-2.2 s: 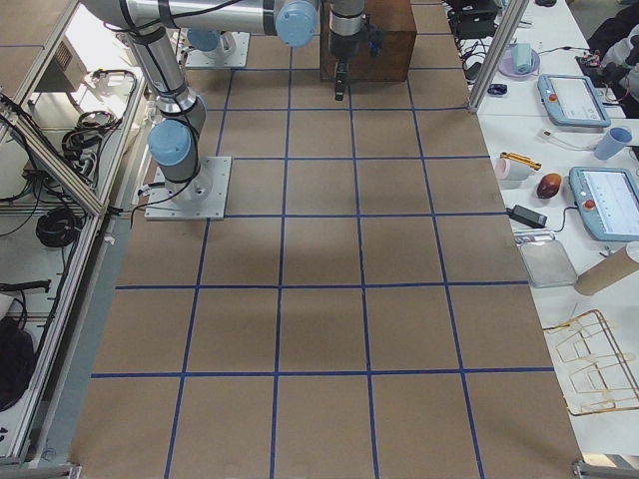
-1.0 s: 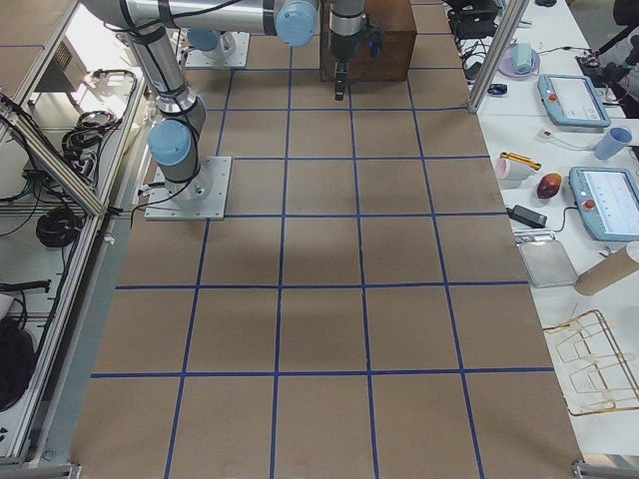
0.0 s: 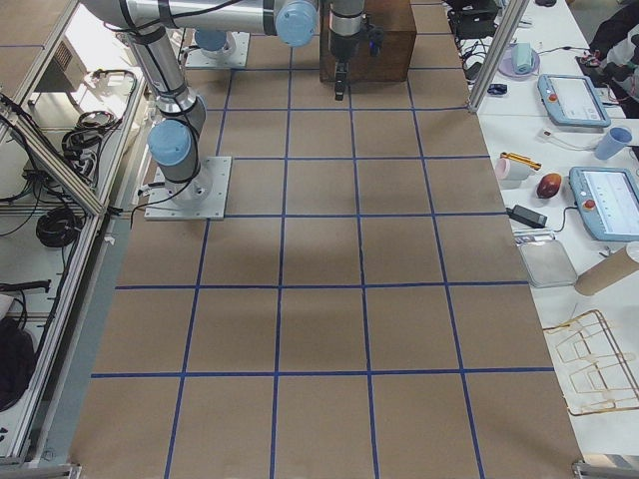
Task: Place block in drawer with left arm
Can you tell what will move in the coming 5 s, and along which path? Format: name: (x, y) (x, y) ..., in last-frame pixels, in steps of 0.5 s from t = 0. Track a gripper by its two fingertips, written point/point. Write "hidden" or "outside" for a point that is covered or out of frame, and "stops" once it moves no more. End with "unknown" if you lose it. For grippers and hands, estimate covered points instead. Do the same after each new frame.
robot's left gripper: outside outside outside outside outside outside/(349, 0) outside/(351, 2) stops

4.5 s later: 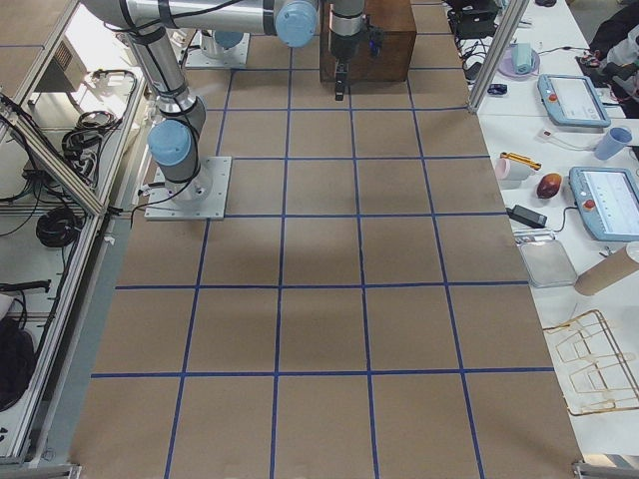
robot's left gripper: (349, 5)/(351, 8) (349, 2)/(350, 6) outside/(349, 4) outside/(349, 3) outside/(348, 2) outside/(348, 1) outside/(347, 1) outside outside stops

